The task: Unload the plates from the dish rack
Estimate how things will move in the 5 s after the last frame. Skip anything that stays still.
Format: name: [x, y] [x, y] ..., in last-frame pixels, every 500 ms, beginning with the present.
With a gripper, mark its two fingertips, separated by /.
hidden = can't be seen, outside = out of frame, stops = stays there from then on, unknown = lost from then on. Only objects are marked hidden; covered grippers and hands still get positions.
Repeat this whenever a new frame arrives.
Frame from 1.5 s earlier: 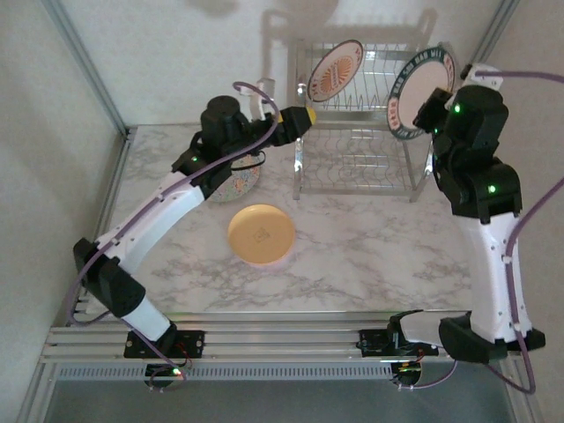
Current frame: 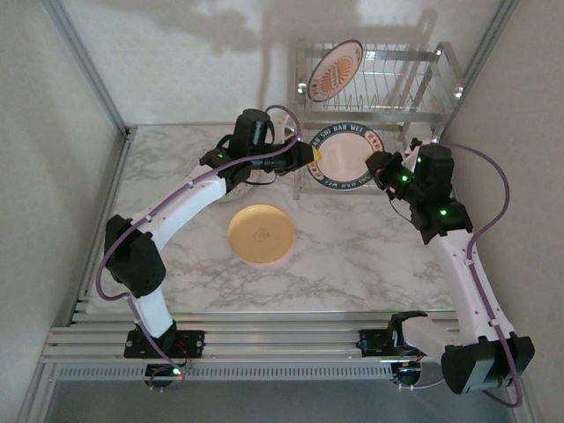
white plate with dark green lettered rim: [345, 156] [313, 170] [281, 184] [260, 213] [253, 232] [258, 232] stops
robot's left gripper: [318, 158]/[319, 158] [309, 158]/[309, 157] [265, 176]/[266, 175] [224, 231]/[225, 231] [233, 230]/[234, 230] [237, 231]/[240, 230] [235, 232]/[245, 227] [235, 233]/[247, 228] [233, 232]/[249, 228] [230, 228]/[249, 226] [229, 189]/[254, 183]
robot's right gripper: [366, 159]/[367, 161] [359, 155]/[366, 167] [359, 164]/[375, 173] [338, 190]/[357, 191] [336, 188]/[354, 189] [335, 187]/[353, 188] [329, 189]/[347, 190] [329, 188]/[346, 190] [328, 188]/[346, 190] [327, 188]/[345, 190] [325, 170]/[345, 169]

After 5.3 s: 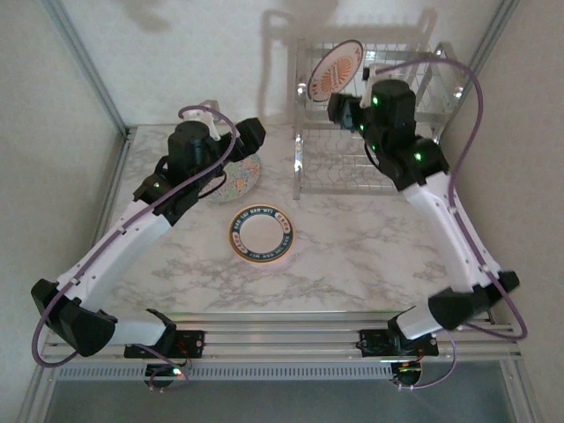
white plate with orange sunburst: [336, 71] [336, 71] [336, 71] [337, 64] [327, 55] [364, 38] [383, 63] [353, 82] [338, 88] [324, 109] [294, 160]
robot's left gripper: [231, 135]/[259, 124] [232, 119]/[256, 109] [228, 118]/[252, 108] [229, 124]/[253, 114] [231, 124]/[254, 115] [251, 121]/[270, 112] [289, 114]/[301, 107] [307, 116]/[315, 109] [311, 114]/[314, 111] [311, 109]/[311, 109] [291, 136]/[292, 136]
robot's right gripper: [338, 98]/[362, 100] [347, 63]/[367, 71] [350, 65]/[359, 69] [357, 61]/[358, 61] [347, 50]/[348, 50] [391, 29]/[392, 29] [414, 67]/[415, 68] [387, 84]/[388, 85] [370, 93]/[371, 93] [367, 93]/[371, 97] [367, 106]/[384, 113]

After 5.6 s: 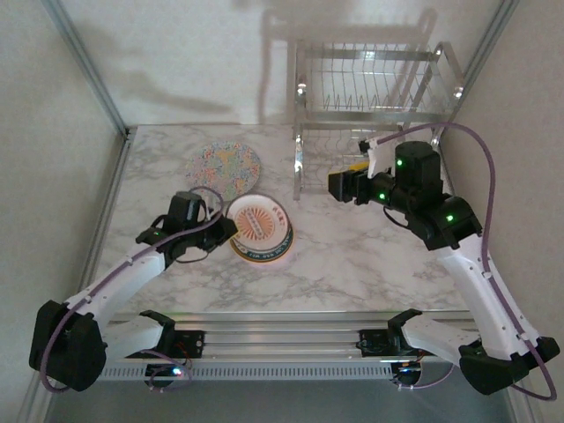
robot's left gripper: [236, 229]/[237, 229] [238, 238]/[239, 238] [239, 239]/[240, 239] [241, 237]/[243, 236] [237, 238]/[245, 233] [235, 236]/[245, 231] [231, 234]/[246, 229] [225, 227]/[243, 224] [188, 196]/[215, 179] [149, 208]/[177, 188] [147, 213]/[177, 201]
robot's right gripper: [329, 176]/[348, 169] [320, 197]/[339, 188] [318, 204]/[336, 194] [314, 204]/[331, 194] [313, 203]/[330, 194] [311, 201]/[329, 192] [310, 201]/[328, 192] [308, 201]/[326, 192] [353, 197]/[389, 197] [387, 234]/[420, 240] [371, 204]/[402, 207]

